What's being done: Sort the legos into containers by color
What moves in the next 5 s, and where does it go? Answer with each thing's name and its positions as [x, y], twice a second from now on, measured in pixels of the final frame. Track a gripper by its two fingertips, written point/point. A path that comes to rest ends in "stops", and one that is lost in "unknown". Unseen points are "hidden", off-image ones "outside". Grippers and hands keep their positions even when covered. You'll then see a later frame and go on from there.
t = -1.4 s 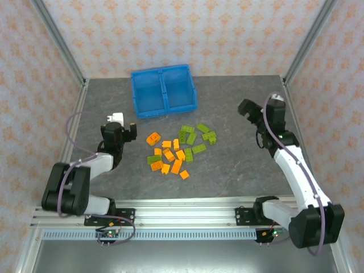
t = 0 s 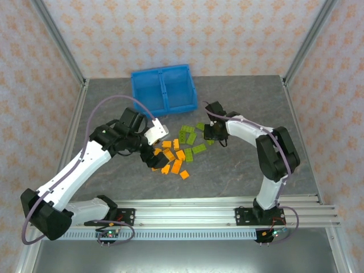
small square green brick: [211, 140] [211, 140] hidden hidden hidden hidden hidden [177, 104] stops
robot's left gripper: [159, 142]/[169, 160] [159, 144]/[166, 165] [159, 144]/[166, 165] [159, 144]/[166, 164] [146, 134]/[159, 154] [146, 133]/[159, 152] [145, 133]/[159, 152] [142, 124]/[161, 134] [146, 136]/[163, 141] [150, 137]/[157, 139] [148, 110]/[155, 110]
robot's right gripper: [208, 136]/[214, 136] [205, 138]/[219, 138] [205, 141]/[214, 141] [207, 134]/[213, 134] [180, 89]/[186, 89] [173, 95]/[178, 95] [173, 96]/[182, 97] [185, 107]/[199, 108] [191, 143]/[206, 141] [191, 143]/[207, 142] [194, 136]/[210, 137]

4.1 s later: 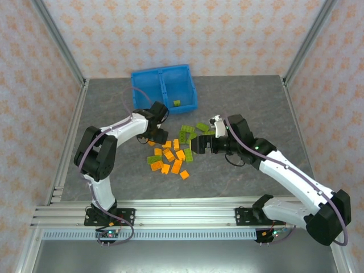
rounded orange brick: [153, 139] [153, 137] hidden [152, 100] [153, 100] stops
robot's left gripper: [146, 136]/[161, 140] [151, 137]/[157, 138] [143, 95]/[150, 95] [146, 92]/[151, 92] [146, 97]/[154, 96] [148, 116]/[157, 115] [152, 151]/[161, 150] [154, 154]/[162, 154] [153, 149]/[158, 148] [145, 94]/[150, 93] [149, 97]/[154, 96]
robot's right gripper: [191, 144]/[206, 143] [192, 141]/[208, 141] [195, 134]/[212, 135] [200, 129]/[218, 131] [204, 128]/[221, 131] [199, 127]/[216, 131] [196, 127]/[213, 131] [196, 127]/[214, 131] [194, 129]/[210, 133] [191, 133]/[206, 136] [195, 134]/[210, 137]

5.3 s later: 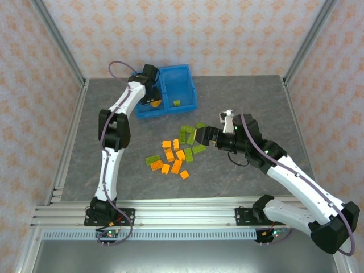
small orange brick: [167, 144] [167, 144] hidden [167, 144] [166, 145] [163, 147] hidden hidden [144, 96] hidden [142, 93]
robot's left gripper: [147, 101]/[155, 99] [143, 102]/[152, 99] [159, 145]/[168, 145] [164, 142]/[173, 143] [161, 143]/[172, 144] [162, 144]/[167, 144] [146, 99]/[152, 98] [146, 82]/[152, 80] [144, 88]/[152, 86] [140, 96]/[153, 94] [145, 143]/[159, 157]
robot's right gripper: [195, 134]/[210, 137] [193, 133]/[208, 137] [190, 132]/[205, 136] [193, 131]/[208, 135] [192, 132]/[208, 136] [193, 131]/[208, 135] [187, 134]/[203, 137] [190, 132]/[205, 135] [192, 132]/[208, 135] [184, 139]/[197, 141] [177, 146]/[188, 147]

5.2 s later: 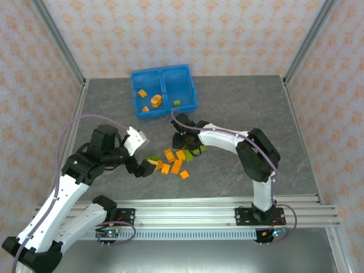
robot's left gripper: [146, 145]/[158, 163] [144, 144]/[157, 161] [131, 138]/[148, 155] [122, 135]/[142, 150] [119, 134]/[140, 148] [124, 134]/[144, 145] [128, 144]/[147, 138] [140, 162]/[160, 157] [147, 163]/[158, 159] [145, 138]/[157, 135] [165, 87]/[177, 83]
robot's right gripper: [177, 145]/[185, 146] [177, 143]/[181, 143] [167, 119]/[170, 119] [143, 99]/[146, 99] [143, 99]/[149, 99] [146, 95]/[157, 95] [180, 134]/[196, 128] [181, 147]/[198, 141] [181, 148]/[199, 143] [181, 146]/[198, 142] [192, 132]/[211, 131]

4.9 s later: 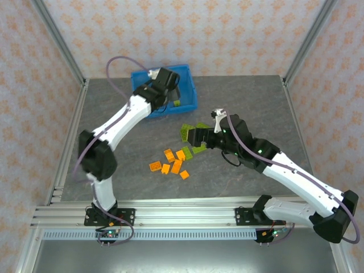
long green brick: hidden hidden hidden hidden [209, 135] hidden hidden hidden hidden hidden [172, 90]
robot's left gripper: [160, 95]/[172, 91] [172, 89]/[182, 86] [171, 81]/[186, 77] [164, 84]/[180, 81] [147, 120]/[166, 133] [158, 148]/[165, 170] [157, 151]/[163, 173] [147, 141]/[158, 163] [143, 140]/[156, 161] stops
robot's right gripper: [190, 133]/[209, 131] [200, 132]/[219, 132] [201, 131]/[220, 132] [201, 131]/[222, 133] [204, 136]/[224, 136] [203, 137]/[220, 137] [206, 135]/[216, 135] [181, 100]/[192, 100] [174, 95]/[184, 97] [171, 88]/[184, 94] [195, 108]/[215, 113]

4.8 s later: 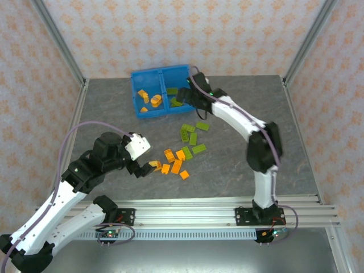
long green brick: [202, 126] hidden hidden hidden hidden hidden hidden [176, 97] stops
robot's left gripper: [143, 140]/[156, 161] [150, 144]/[159, 167] [151, 145]/[160, 167] [152, 145]/[161, 168] [141, 139]/[154, 160] [136, 137]/[151, 158] [136, 136]/[152, 155] [139, 128]/[160, 127] [161, 153]/[173, 148] [164, 157]/[175, 152] [167, 155]/[172, 153]
robot's right gripper: [181, 96]/[198, 101] [196, 121]/[215, 125] [196, 124]/[211, 128] [201, 124]/[212, 127] [177, 90]/[188, 93] [173, 89]/[186, 93] [176, 87]/[191, 92] [187, 130]/[203, 129] [186, 144]/[201, 141] stops

